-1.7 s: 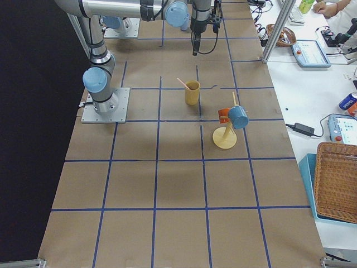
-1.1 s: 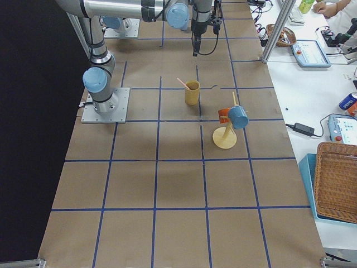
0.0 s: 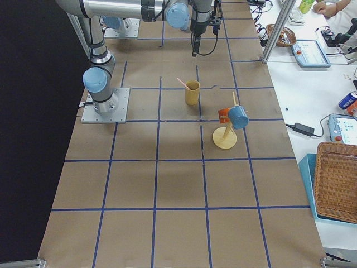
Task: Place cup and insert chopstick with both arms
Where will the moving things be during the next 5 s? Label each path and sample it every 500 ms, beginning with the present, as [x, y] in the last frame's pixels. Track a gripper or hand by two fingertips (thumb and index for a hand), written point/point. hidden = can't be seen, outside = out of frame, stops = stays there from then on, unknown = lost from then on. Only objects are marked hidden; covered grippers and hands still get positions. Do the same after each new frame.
light blue cup: [185, 22] [185, 22] [185, 22] [185, 22] [185, 22] [185, 22] [185, 22] [187, 24] [190, 28] [193, 38] [196, 49]
robot's left gripper: outside outside outside/[192, 1] [186, 5]/[187, 11] [184, 11]/[185, 18] [183, 15]/[184, 21] [182, 19]/[182, 22] [184, 19]/[184, 20] [190, 26]/[190, 27] [195, 44]/[195, 45] [194, 52]/[194, 53]

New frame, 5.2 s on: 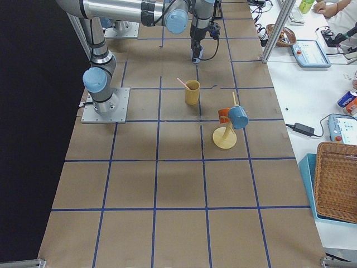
pink chopstick: [187, 87] [187, 87] [187, 87] [187, 87] [187, 87] [187, 87] [188, 87] [191, 82] [192, 66] [194, 52] [194, 39]
person's hand: [316, 5]/[314, 10] [324, 12]/[321, 17] [331, 19]/[328, 24] [335, 23]/[331, 27] outside outside outside outside outside outside outside
robot's left gripper: [194, 51]/[195, 53] [196, 29]/[198, 37] [193, 2]/[195, 9] outside outside stops
robot's right gripper: [193, 48]/[193, 59] [191, 60]/[194, 72] [188, 66]/[192, 78] [182, 70]/[186, 82] [178, 75]/[181, 85] [178, 82]/[179, 85] [179, 82]/[180, 83] [179, 74]/[180, 75] [180, 57]/[181, 58] [183, 44]/[183, 45] [183, 30]/[184, 31]

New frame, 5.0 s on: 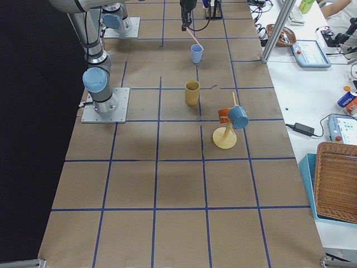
pink chopstick: [195, 39] [193, 35] [191, 34] [191, 37] [190, 40] [191, 44] [192, 47] stops
robot's right gripper: [183, 31]/[184, 32] [185, 20]/[185, 21] [181, 21]/[181, 22] [181, 24]/[181, 25] [181, 29]/[182, 30] [182, 27]/[183, 33] [191, 18]/[192, 28] [194, 20]/[194, 32] [189, 31]/[187, 43] [187, 36]/[186, 47] [187, 37]/[185, 48]

